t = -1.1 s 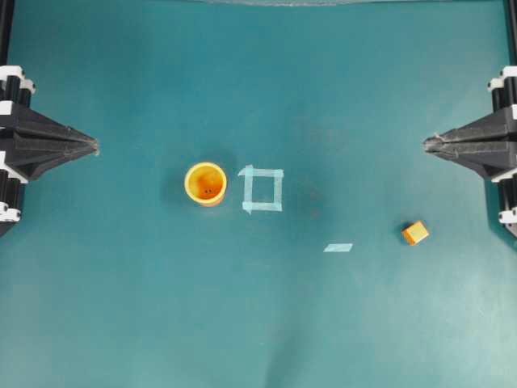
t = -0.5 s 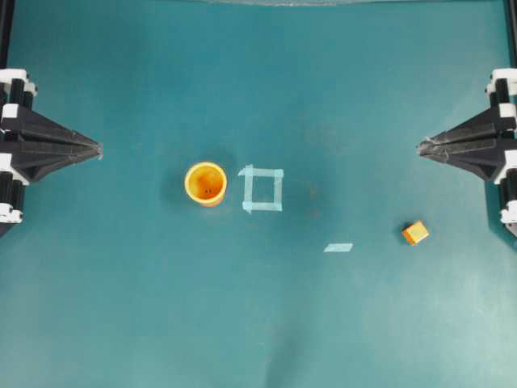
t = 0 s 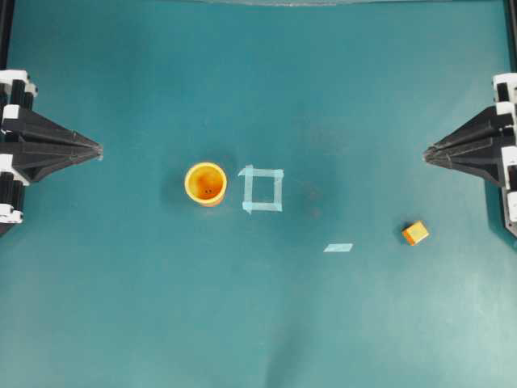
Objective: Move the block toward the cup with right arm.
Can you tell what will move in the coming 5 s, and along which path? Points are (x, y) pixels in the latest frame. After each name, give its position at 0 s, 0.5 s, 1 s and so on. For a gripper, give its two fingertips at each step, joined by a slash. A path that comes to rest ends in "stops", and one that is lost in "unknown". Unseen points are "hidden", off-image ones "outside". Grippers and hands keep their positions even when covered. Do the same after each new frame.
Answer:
orange block: (415, 233) (415, 233) (415, 233) (415, 233) hidden hidden hidden hidden (397, 205) (369, 154) (315, 129)
robot's right gripper: (432, 174)/(429, 147) (432, 199)/(439, 162) (409, 210)/(432, 182) (398, 227)/(429, 199) (405, 242)/(440, 216) (403, 237)/(439, 212) (400, 242)/(435, 217) (402, 238)/(429, 217) (388, 215)/(412, 189) (367, 164)/(388, 131) (313, 149)/(330, 112)

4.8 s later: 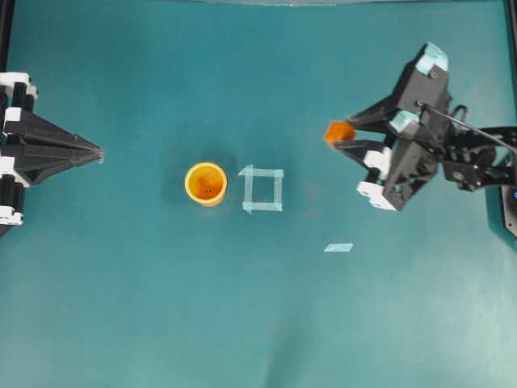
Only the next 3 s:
orange block: (339, 133) (273, 121) (213, 129) (203, 135) (192, 141) stops
robot's right gripper: (335, 153)/(353, 116) (267, 140)/(282, 101) (212, 150)/(224, 108) (201, 160)/(211, 118) (191, 163)/(199, 121) stops

